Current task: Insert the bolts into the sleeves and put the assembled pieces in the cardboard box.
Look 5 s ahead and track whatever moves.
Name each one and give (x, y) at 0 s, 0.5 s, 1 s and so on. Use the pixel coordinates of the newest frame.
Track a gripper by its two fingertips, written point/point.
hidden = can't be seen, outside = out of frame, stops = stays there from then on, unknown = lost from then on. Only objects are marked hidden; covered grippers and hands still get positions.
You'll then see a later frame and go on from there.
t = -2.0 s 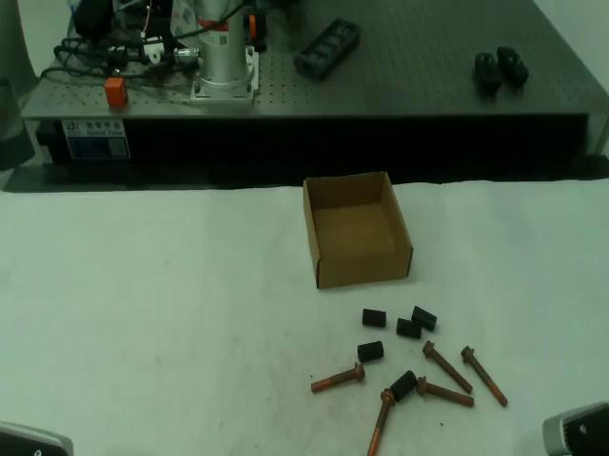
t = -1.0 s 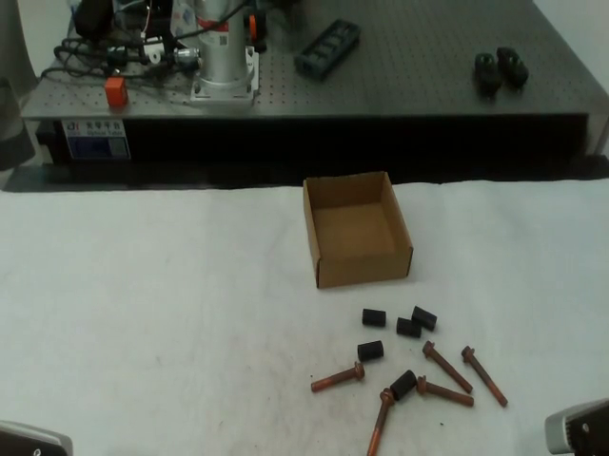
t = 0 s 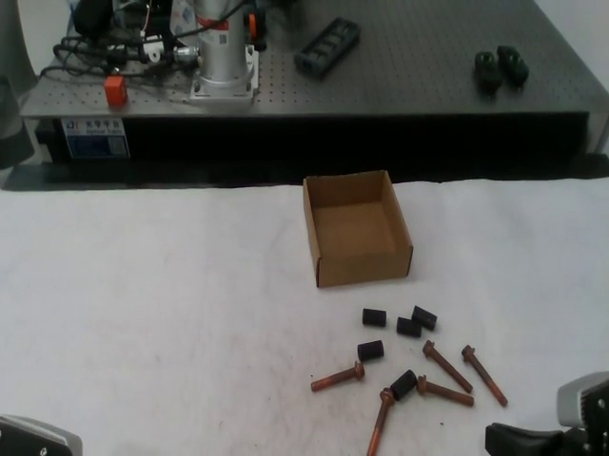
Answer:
left gripper: outside outside outside outside outside outside outside outside (171, 435)/(188, 454) (165, 432)/(189, 447) (178, 420)/(205, 434)
right gripper: (487, 447)/(491, 432) (491, 452)/(495, 447) (492, 454)/(497, 451) (491, 454)/(496, 439) (477, 451)/(482, 433) (464, 443)/(471, 425) (463, 454)/(469, 448) (467, 388)/(472, 374) (480, 365)/(508, 363) (474, 378)/(503, 372) (470, 381)/(489, 373)

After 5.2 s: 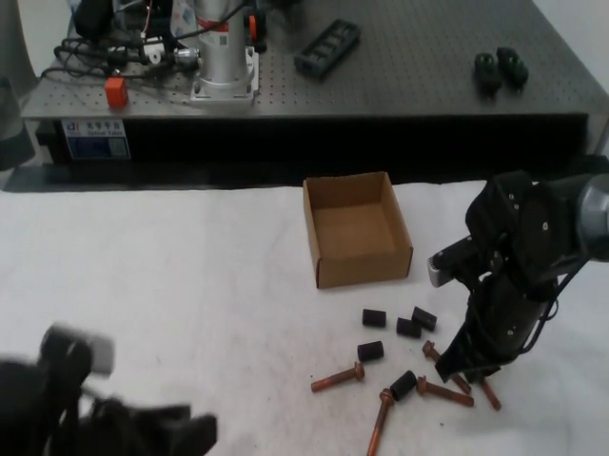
copper bolt: (479, 379) (514, 343) (541, 324) (549, 326) (542, 305) (525, 233) (504, 110) (476, 105) (447, 100) (443, 114) (444, 129)
black sleeve: (403, 386) (403, 384) (402, 383) (401, 382) (402, 354) (407, 300) hidden hidden (426, 245) (428, 223) (427, 212)
left gripper: (188, 412)/(215, 427) (290, 356)/(315, 369) (367, 339)/(391, 356) (392, 368)/(412, 389) (394, 349)/(408, 361) (398, 293)/(412, 303) (394, 272)/(407, 285) (412, 256)/(426, 272) (430, 240)/(444, 259) (431, 220)/(445, 238) (430, 208)/(444, 226)
right gripper: (470, 378)/(484, 371) (502, 334)/(515, 326) (528, 308)/(541, 301) (538, 310)/(551, 303) (530, 290)/(541, 281) (513, 219)/(520, 207) (493, 95)/(500, 81) (464, 89)/(471, 75) (436, 84)/(442, 68) (432, 99)/(440, 83) (434, 115)/(443, 99)

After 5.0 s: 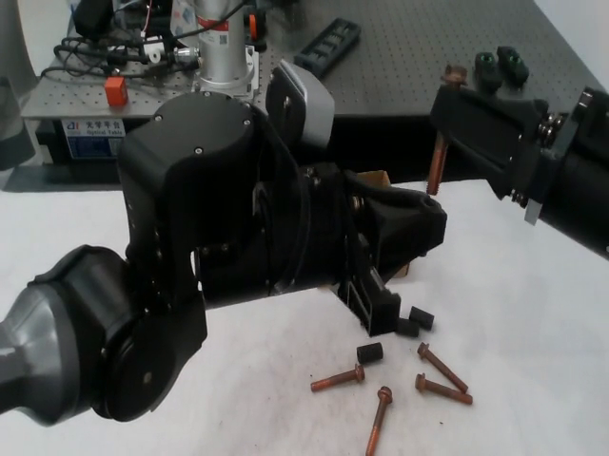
copper bolt: (444, 129) (442, 133) (439, 146) (409, 154) (371, 162) (376, 193) (384, 245) stops
copper bolt: (442, 367) (442, 367) (442, 367) (442, 367) (442, 367) (442, 367) (442, 367) (442, 367) (442, 367) (442, 366) (455, 336)
black sleeve: (427, 212) (426, 209) (428, 210) (403, 184) (371, 152) hidden (384, 240) stops
left gripper: (430, 208)/(444, 226) (429, 205)/(443, 223) (430, 207)/(444, 224) (401, 181)/(416, 193) (363, 149)/(381, 155) (368, 177)/(385, 180) (371, 229)/(390, 231) (333, 182)/(361, 185) (230, 147)/(259, 151) (183, 252)/(209, 262) (225, 270)/(248, 287)
right gripper: (434, 115)/(443, 99) (431, 118)/(440, 102) (428, 132)/(437, 115) (465, 130)/(474, 111) (513, 125)/(522, 102) (548, 142)/(558, 119) (548, 162)/(556, 140) (513, 258)/(522, 244) (447, 333)/(472, 332) (432, 375)/(451, 363) (448, 337)/(460, 329)

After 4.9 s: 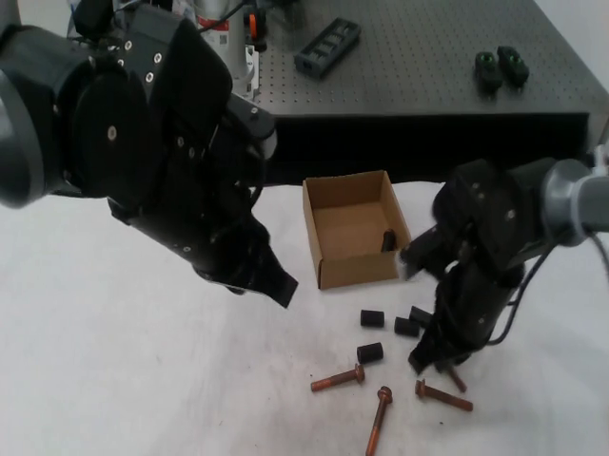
copper bolt: (445, 363) (494, 316) (541, 328) (541, 328) (531, 311) (484, 243) (438, 176) (406, 146) (383, 153) (361, 161) (370, 216)
black sleeve: (370, 352) (370, 352) (370, 352) (370, 352) (373, 328) (382, 281) (391, 233) (395, 202) (379, 166) (362, 144) (372, 203)
left gripper: (215, 274)/(240, 290) (284, 294)/(302, 315) (365, 342)/(378, 368) (365, 346)/(372, 363) (368, 321)/(376, 337) (380, 274)/(390, 291) (392, 228)/(404, 245) (398, 196)/(411, 214) (377, 162)/(392, 174) (353, 141)/(371, 146) (364, 202)/(381, 205)
right gripper: (438, 364)/(450, 355) (486, 318)/(495, 307) (532, 332)/(537, 315) (532, 332)/(537, 315) (521, 311)/(526, 297) (474, 245)/(481, 229) (428, 178)/(435, 161) (397, 150)/(405, 128) (438, 154)/(449, 129) (518, 151)/(529, 129) (541, 198)/(549, 179)

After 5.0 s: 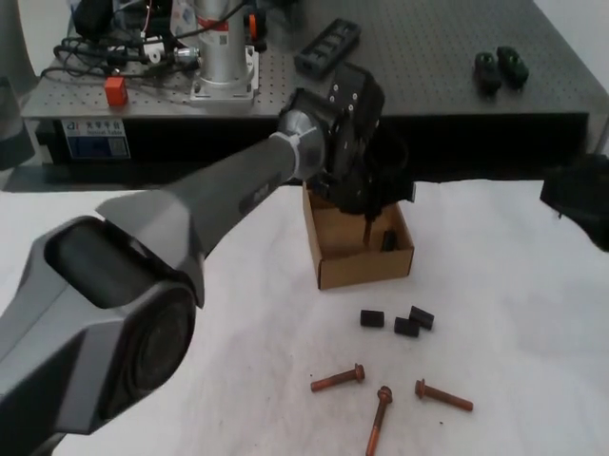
copper bolt: (370, 216) (370, 234) (368, 235) (368, 235) (368, 235) hidden hidden hidden (368, 235) stops
copper bolt: (442, 396) (442, 396) (442, 396) (456, 384) (483, 382) (550, 415) (552, 418) (540, 392) (478, 260) (425, 169) (394, 174)
black sleeve: (372, 203) (371, 230) (369, 232) (369, 232) (369, 232) hidden hidden hidden (369, 232) stops
black sleeve: (372, 318) (372, 318) (372, 318) (372, 318) (372, 318) (372, 318) hidden hidden hidden (386, 248) (378, 226)
left gripper: (364, 202)/(381, 205) (314, 202)/(343, 203) (206, 171)/(237, 173) (257, 229)/(286, 235) (312, 281)/(335, 292) (366, 304)/(377, 325) (363, 310)/(369, 334) (363, 297)/(369, 314) (342, 216)/(352, 231) (380, 234)/(389, 255) (381, 220)/(391, 241)
right gripper: (541, 198)/(549, 179) (500, 285)/(510, 270) (439, 399)/(463, 393) (449, 384)/(468, 377) (474, 380)/(486, 371) (537, 412)/(547, 399) (539, 415)/(548, 402) (527, 389)/(536, 376) (468, 258)/(475, 244) (417, 164)/(425, 145) (406, 156)/(416, 134)

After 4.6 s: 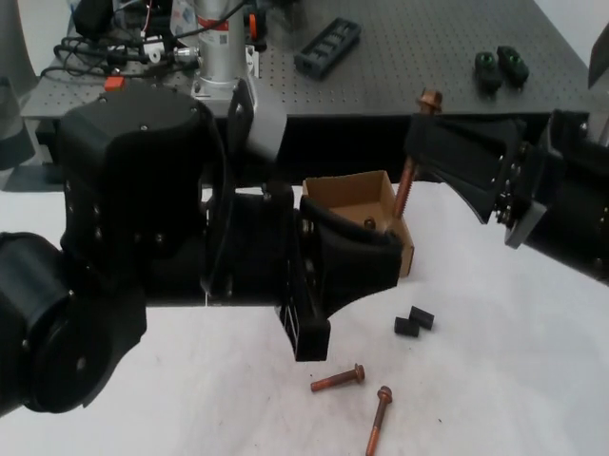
copper bolt: (415, 153) (389, 179) (364, 206) (357, 219) (355, 230) (354, 237) (353, 237) (353, 237) (353, 237) (353, 237) hidden
black sleeve: (386, 248) (376, 221) (366, 194) (362, 202) (358, 220) (356, 231) (355, 231) (354, 232) (354, 232) hidden hidden
black sleeve: (406, 327) (406, 327) (406, 327) (406, 327) (406, 327) (406, 328) (406, 330) (405, 332) (404, 339) stops
left gripper: (390, 242)/(399, 265) (379, 215)/(389, 235) (369, 188)/(380, 205) (360, 198)/(373, 210) (351, 217)/(368, 224) (323, 231)/(342, 236) (264, 237)/(287, 245) (206, 243)/(231, 254) (246, 282)/(269, 292) (312, 333)/(333, 345) (335, 367)/(350, 382)
right gripper: (407, 147)/(416, 127) (406, 158)/(416, 136) (405, 170)/(416, 145) (435, 234)/(445, 211) (473, 312)/(482, 292) (483, 354)/(493, 335) (450, 341)/(465, 322) (417, 328)/(438, 310) (417, 329)/(431, 314) (469, 339)/(480, 325) (503, 351)/(513, 333)

